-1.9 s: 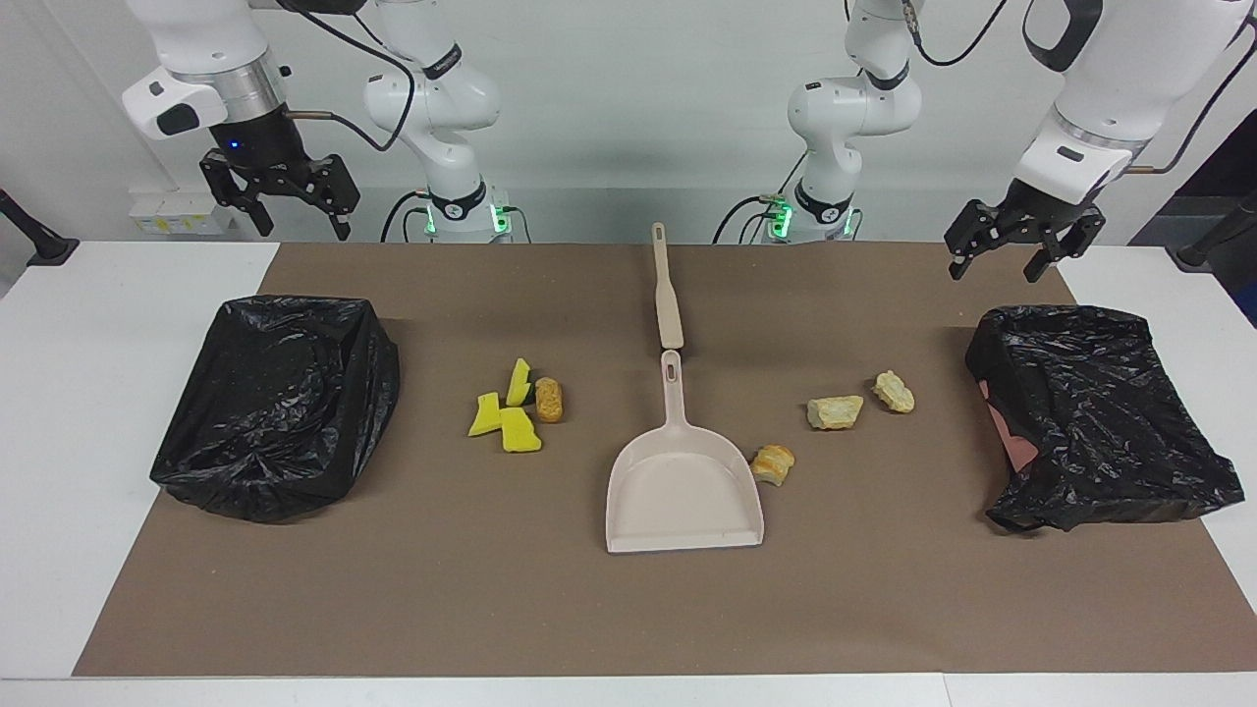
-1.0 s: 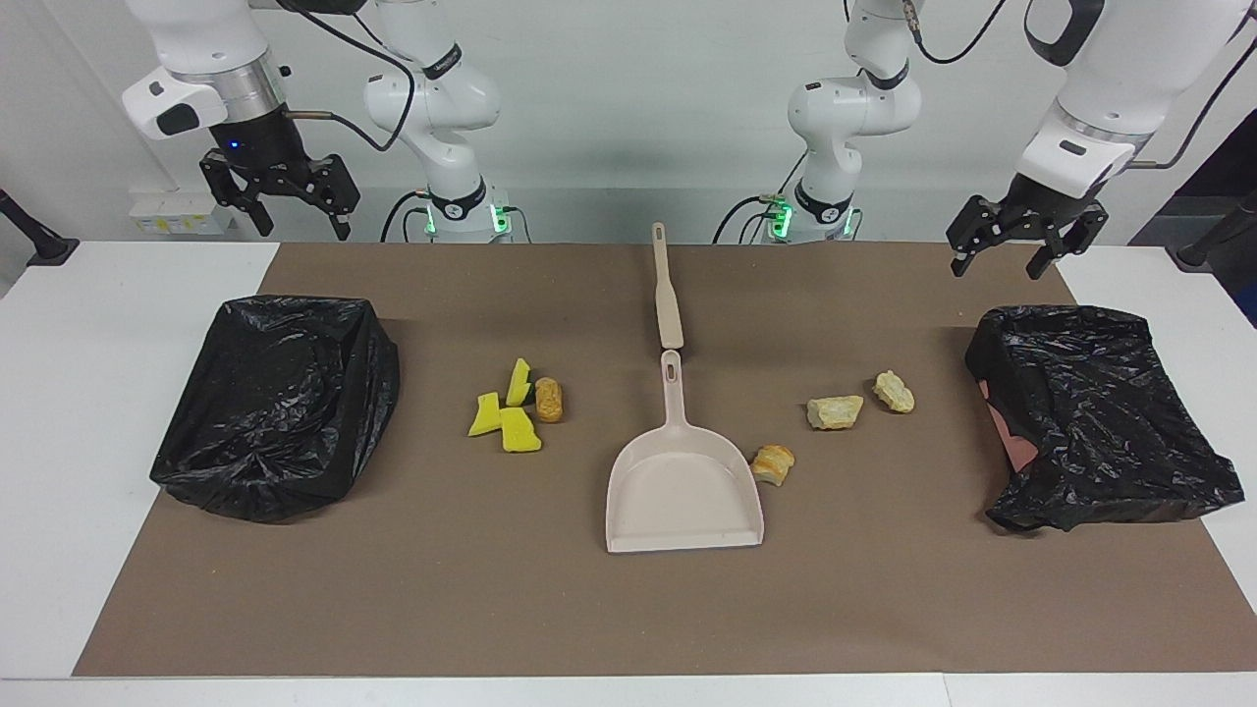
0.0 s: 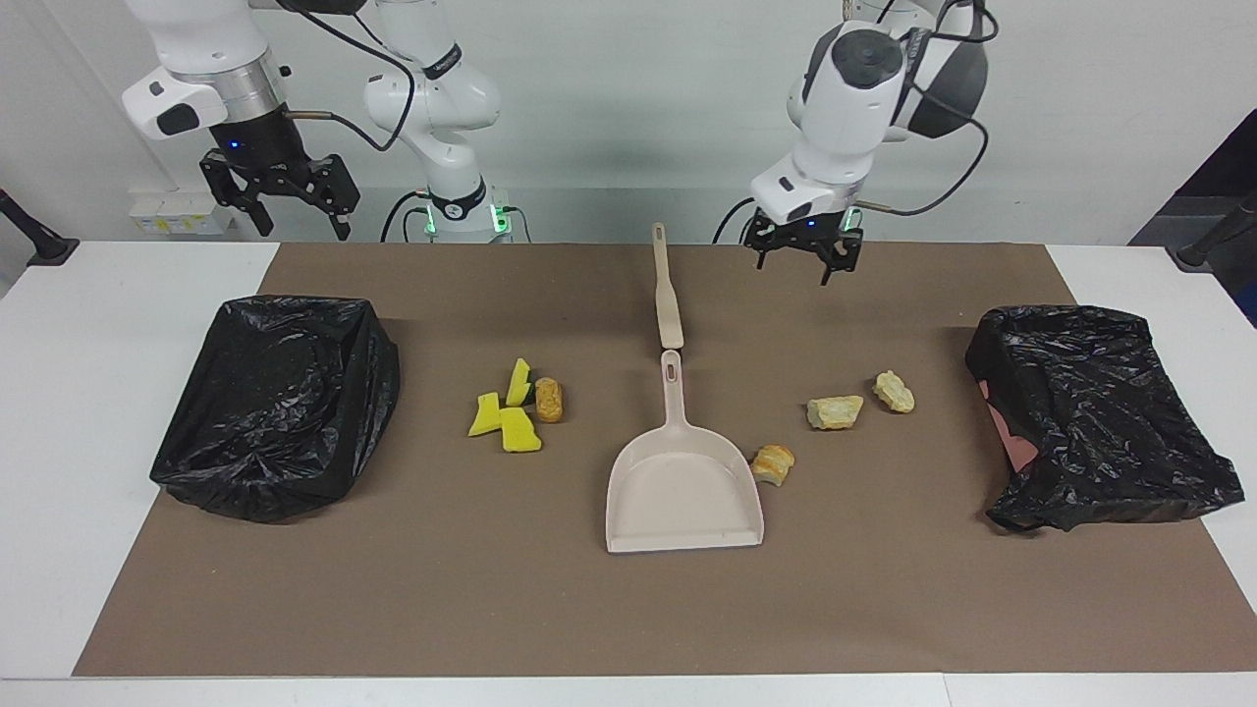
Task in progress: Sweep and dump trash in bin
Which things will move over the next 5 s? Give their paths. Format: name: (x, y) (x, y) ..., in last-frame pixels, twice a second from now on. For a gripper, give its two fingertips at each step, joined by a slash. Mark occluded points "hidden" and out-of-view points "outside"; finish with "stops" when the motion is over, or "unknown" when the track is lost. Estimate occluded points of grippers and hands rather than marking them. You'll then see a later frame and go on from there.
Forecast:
beige hand brush: (666, 291) (666, 291) (666, 291) (666, 291) (666, 291) (666, 291) (676, 308) (749, 328) (859, 348) (919, 358) (898, 376)
bread piece: (894, 391) (894, 391) (894, 391) (894, 391) (894, 391) (894, 391) (894, 391) (894, 391) (894, 391) (888, 392) (867, 396)
robot's left gripper: (766, 266)/(825, 280) (711, 273)/(762, 286) (660, 270)/(707, 279) (636, 252)/(681, 258) (636, 254)/(681, 259) (644, 259)/(674, 262) (655, 263)/(668, 263) (719, 280)/(732, 277) (828, 305)/(842, 301) (895, 314)/(908, 310) (876, 332)/(888, 329)
robot's right gripper: (271, 232)/(342, 236) (271, 232)/(342, 236) (271, 232)/(342, 236) (270, 232)/(342, 236) (268, 231)/(339, 236) (278, 229)/(347, 234) (284, 228)/(354, 232) (286, 226)/(355, 230) (341, 242)/(412, 241) (491, 318)/(556, 313) (606, 350)/(664, 346)

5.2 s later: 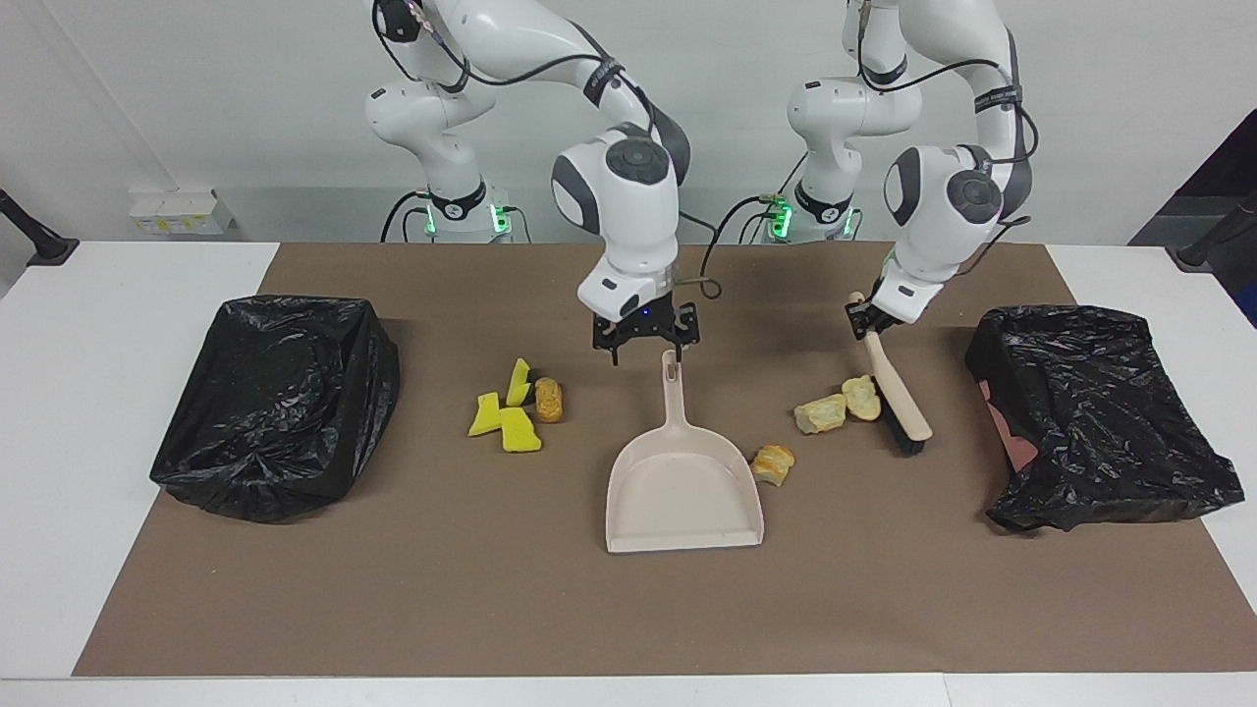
beige hand brush: (892, 381) (838, 394) (817, 396) (820, 399) (823, 403) (828, 414) (789, 405) (734, 370) (745, 356) (808, 376) (773, 374)
beige dustpan: (682, 475) (682, 475) (686, 476) (684, 463) (674, 433) (677, 394) stops
bread piece: (772, 464) (772, 466) (778, 466) (782, 466) (780, 467) (780, 467) (745, 464) (723, 445) (719, 416) stops
bread piece: (821, 412) (784, 421) (773, 421) (776, 420) (776, 420) (776, 420) (751, 411) (707, 372) (683, 360) stops
bread piece: (860, 397) (809, 396) (786, 388) (786, 385) (788, 385) (788, 385) (776, 381) (761, 374) (759, 396) (758, 391) (742, 382)
robot's left gripper: (860, 336)/(873, 334) (814, 345)/(828, 345) (799, 343)/(813, 343) (802, 345)/(816, 346) (803, 348)/(818, 349) (814, 359)/(829, 360) (791, 353)/(805, 357) (751, 326)/(764, 333) (758, 303)/(771, 309) (824, 328)/(838, 331) (769, 324)/(783, 328)
robot's right gripper: (618, 361)/(675, 358) (645, 399)/(699, 394) (657, 399)/(688, 394) (656, 394)/(674, 390) (594, 375)/(607, 362) (602, 364)/(607, 348) stops

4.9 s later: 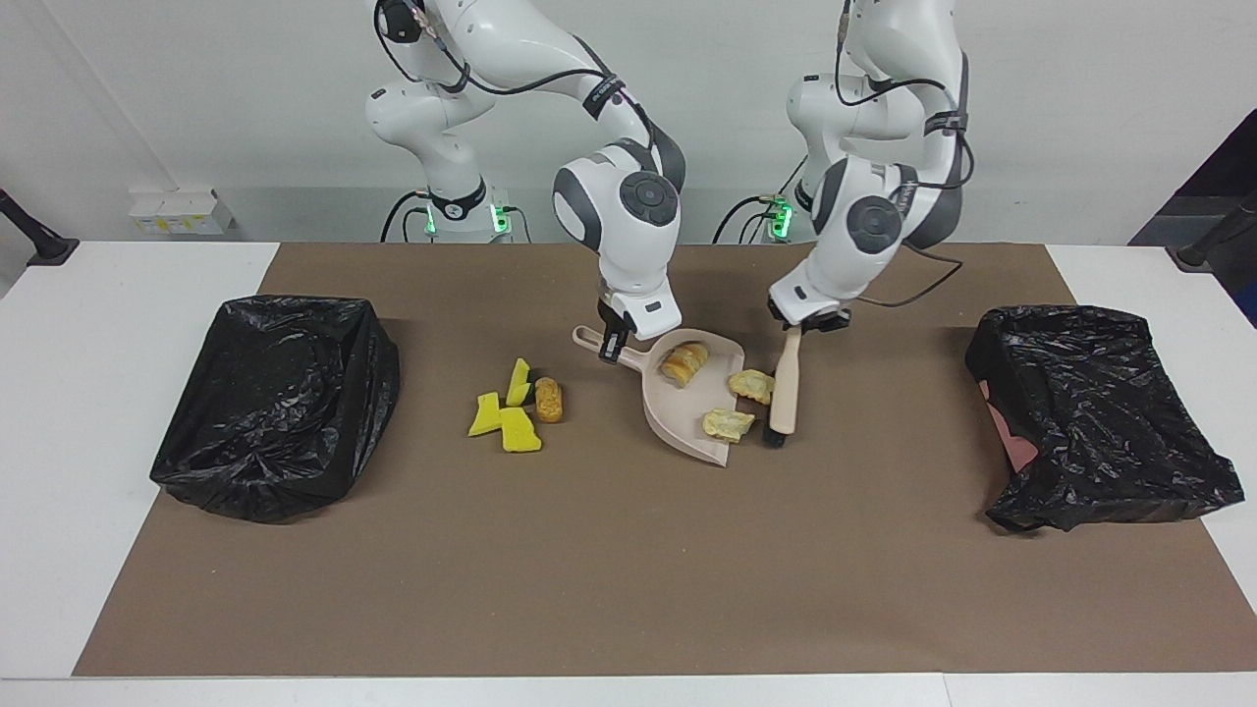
beige hand brush: (786, 379) (714, 353) (775, 380) (792, 383) (760, 357) (719, 322) (708, 310) stops
beige dustpan: (683, 389) (683, 391) (676, 398) (638, 399) (526, 380) (342, 352) (230, 342) (197, 341) (192, 323) (223, 288) (381, 337)
bread piece: (727, 424) (682, 423) (684, 433) (641, 439) (523, 418) (340, 386) (253, 376) (266, 382) (310, 353) stops
bread piece: (683, 361) (664, 366) (666, 372) (628, 374) (518, 351) (340, 329) (240, 324) (265, 344) (302, 405) stops
bread piece: (752, 387) (692, 362) (696, 374) (660, 374) (551, 350) (375, 321) (276, 314) (289, 328) (306, 336) (306, 336) hidden
robot's left gripper: (783, 327)/(797, 331) (717, 306)/(730, 310) (775, 331)/(789, 333) (786, 333)/(800, 334) (735, 302)/(749, 301) (693, 269)/(707, 268) (690, 267)/(703, 265) (673, 269)/(716, 264) (751, 321)/(798, 314) (836, 342)/(888, 338) (914, 337)/(973, 337)
robot's right gripper: (610, 362)/(615, 347) (609, 363)/(614, 348) (600, 368)/(606, 353) (569, 371)/(577, 356) (431, 326)/(444, 310) (235, 300)/(250, 284) (90, 290)/(105, 274) (83, 311)/(89, 293) (70, 291)/(75, 271) (98, 232)/(109, 215) (295, 248)/(315, 238)

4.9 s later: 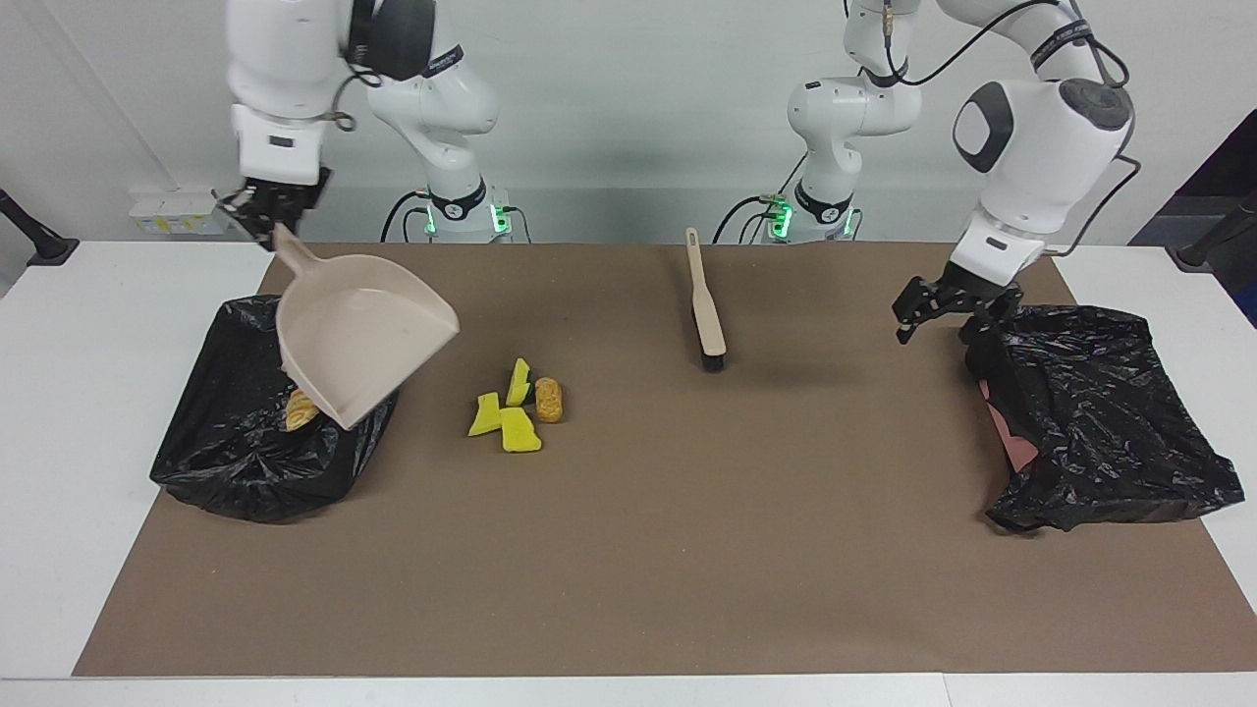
beige dustpan: (357, 330) (503, 375) (628, 430) (707, 466) (731, 479) (727, 483) (727, 483) (727, 483) (727, 483) (727, 483) (760, 501)
robot's left gripper: (903, 340)/(960, 339) (954, 315)/(1018, 315) (970, 264)/(1037, 264) (965, 260)/(1032, 261) (952, 255)/(1019, 257) (928, 268)/(993, 272) (872, 326)/(937, 336) (788, 380)/(848, 389) (698, 395)/(753, 394) (689, 407)/(716, 404) (728, 421)/(746, 419)
robot's right gripper: (258, 246)/(278, 235) (456, 277)/(477, 273) (611, 342)/(630, 341) (698, 391)/(717, 389) (700, 401)/(720, 399) (684, 379)/(737, 374) (675, 295)/(727, 288) (672, 267)/(716, 258) (672, 268)/(714, 259) (690, 265)/(703, 262) (684, 263)/(697, 261)

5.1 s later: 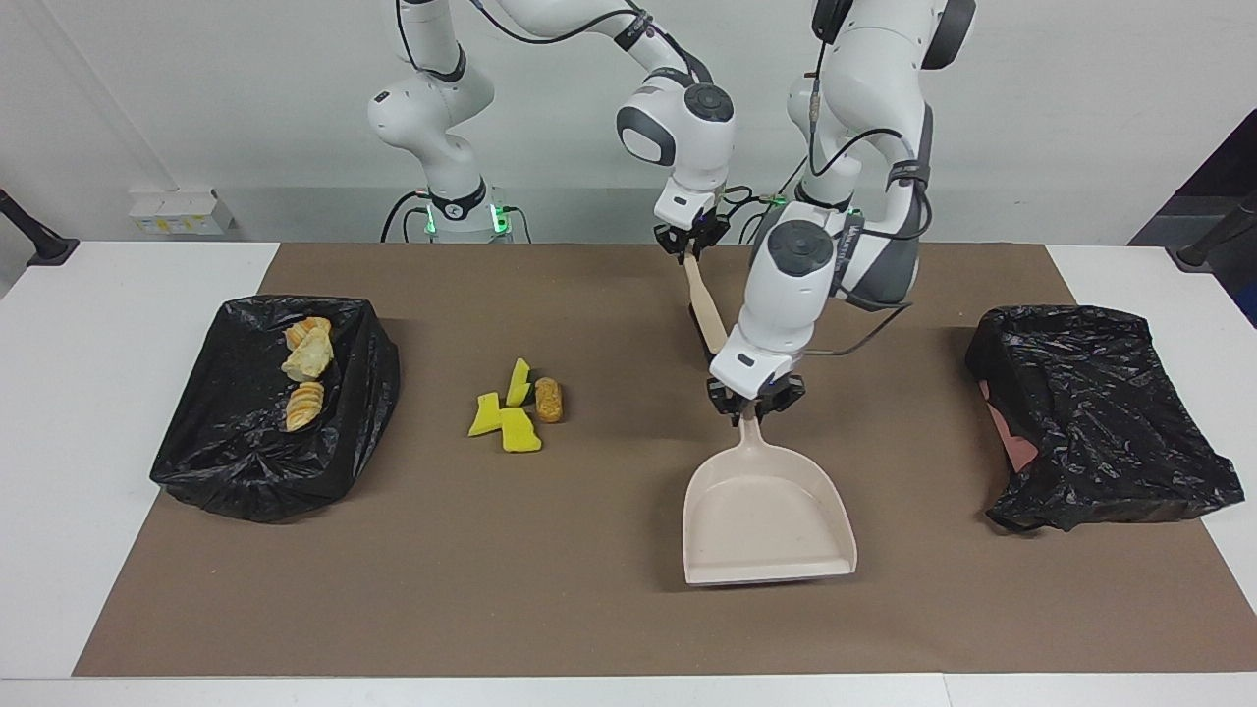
beige hand brush: (705, 304) (623, 322) (541, 347) (488, 365) (466, 395) (494, 389) (562, 376) (608, 371) (574, 344) (541, 321) (578, 314)
beige dustpan: (766, 505) (775, 492) (764, 469) (749, 440) (689, 399) (686, 397) (677, 392) (672, 395) (676, 410) (700, 404) (699, 378)
yellow sponge piece: (485, 414) (485, 414) (485, 414) (485, 414) (485, 414) (514, 408) (586, 391) (642, 390) (660, 409) (684, 405) (683, 380)
yellow sponge piece: (519, 430) (519, 430) (519, 430) (519, 430) (519, 430) (542, 427) (602, 421) (654, 430) (674, 449) (692, 443) (686, 414)
yellow sponge piece: (519, 381) (519, 381) (519, 381) (519, 381) (519, 381) (535, 371) (577, 345) (587, 337) (575, 342) (572, 344) (608, 350)
small brown potato: (548, 399) (548, 399) (548, 399) (548, 399) (548, 399) (565, 390) (608, 367) (641, 362) (657, 376) (685, 372) (685, 348)
robot's left gripper: (737, 422)/(755, 421) (796, 413)/(816, 417) (813, 389)/(829, 400) (807, 385)/(817, 399) (762, 363)/(769, 377) (746, 355)/(752, 369) (739, 353)/(746, 366) (740, 369)/(747, 383) (766, 393)/(772, 408) (788, 380)/(791, 395) (763, 344)/(766, 358)
robot's right gripper: (682, 262)/(695, 260) (616, 259)/(630, 259) (534, 293)/(549, 295) (450, 314)/(467, 315) (454, 334)/(469, 334) (496, 328)/(510, 326) (575, 315)/(589, 312) (593, 300)/(607, 295) (521, 257)/(536, 257) (536, 258)/(549, 259) (581, 269)/(594, 269)

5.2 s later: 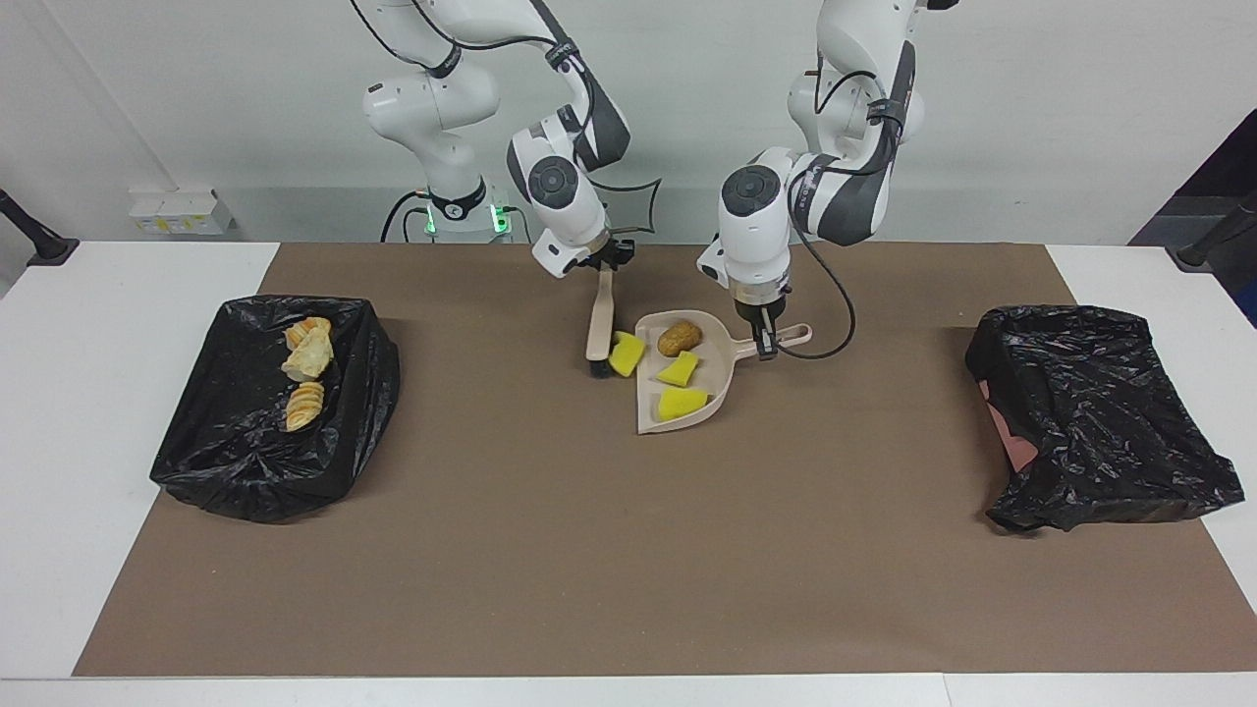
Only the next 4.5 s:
beige hand brush: (601, 314) (625, 309) (621, 300) (612, 286) (636, 280) (649, 287) stops
beige dustpan: (693, 367) (693, 382) (703, 394) (736, 403) (831, 407) (941, 390) (1041, 365) (1108, 357) (1169, 362) (1208, 364)
yellow sponge piece: (678, 369) (687, 389) (704, 406) (740, 417) (835, 421) (946, 403) (1047, 377) (1113, 365) (1165, 372) (1175, 385)
yellow sponge piece: (680, 403) (682, 419) (696, 434) (732, 449) (831, 456) (946, 437) (1051, 410) (1120, 399) (1171, 408) (1186, 423)
yellow sponge piece: (626, 353) (659, 356) (675, 364) (708, 372) (801, 373) (907, 355) (1003, 333) (1063, 327) (1099, 337) (1106, 358)
small brown potato: (680, 338) (694, 358) (715, 374) (751, 384) (847, 387) (955, 369) (1051, 343) (1116, 330) (1155, 336) (1118, 386)
robot's left gripper: (763, 345)/(766, 359) (760, 364)/(763, 379) (774, 379)/(778, 394) (822, 393)/(827, 410) (932, 390)/(939, 407) (1051, 370)/(1060, 387) (1145, 337)/(1155, 354) (1240, 311)/(1253, 327) outside outside
robot's right gripper: (602, 268)/(615, 267) (631, 262)/(645, 259) (598, 253)/(612, 250) (602, 229)/(617, 229) (632, 231)/(645, 231) (642, 246)/(654, 246) (643, 253)/(664, 253) (638, 259)/(684, 256) (582, 292)/(633, 295) (516, 319)/(572, 326)

